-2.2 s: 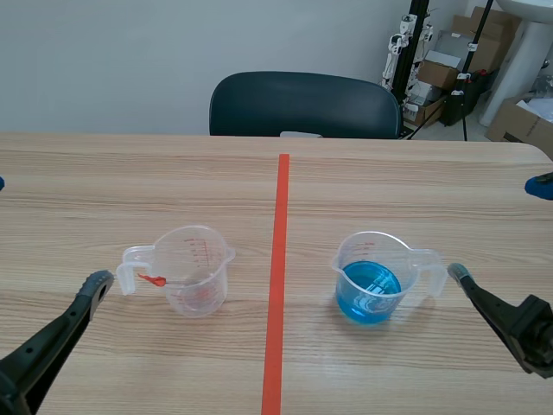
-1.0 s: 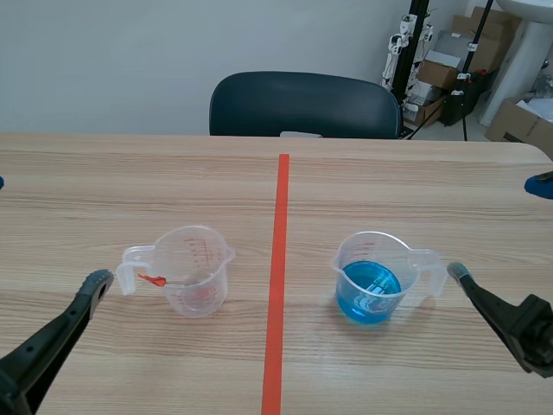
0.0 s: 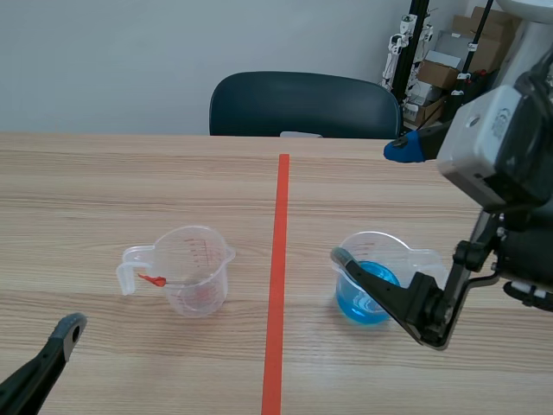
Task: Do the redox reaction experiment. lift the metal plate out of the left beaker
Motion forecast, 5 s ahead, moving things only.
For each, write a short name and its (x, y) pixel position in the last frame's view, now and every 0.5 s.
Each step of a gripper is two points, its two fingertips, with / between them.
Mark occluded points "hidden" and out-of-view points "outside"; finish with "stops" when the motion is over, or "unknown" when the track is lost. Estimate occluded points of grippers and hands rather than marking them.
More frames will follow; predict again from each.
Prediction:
robot's left gripper: outside/(63, 328) outside outside outside outside outside outside stops
robot's right gripper: (339, 250)/(389, 156) (296, 270)/(329, 162) (268, 288)/(298, 175) (252, 334)/(272, 210) (221, 330)/(237, 215) (194, 356)/(195, 238) (172, 336)/(173, 225) (161, 316)/(163, 243) (163, 284)/(163, 273) (153, 277)/(153, 274) (152, 275)/(152, 272)

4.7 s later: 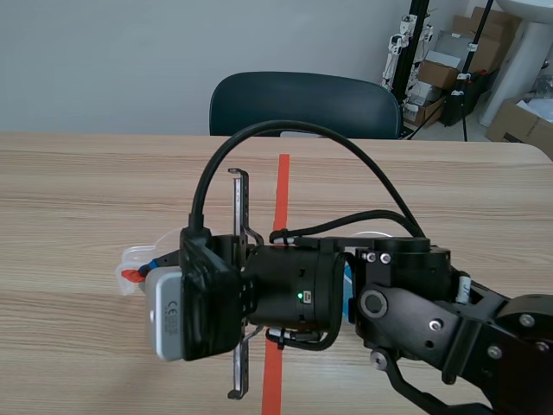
metal plate with orange tab: (164, 283) (166, 278) (173, 266) (185, 245) (189, 244) (190, 237) (175, 225) (175, 187) (187, 152) (187, 140) (185, 143)
robot's right gripper: (150, 276)/(150, 273) (151, 265)/(152, 263) (160, 245)/(161, 243) (194, 201)/(195, 200) (193, 202)/(194, 200) (194, 191)/(195, 190) (176, 172)/(178, 170) (183, 108)/(185, 107) (204, 48)/(205, 47) (197, 47)/(199, 47) (197, 47)/(199, 47)

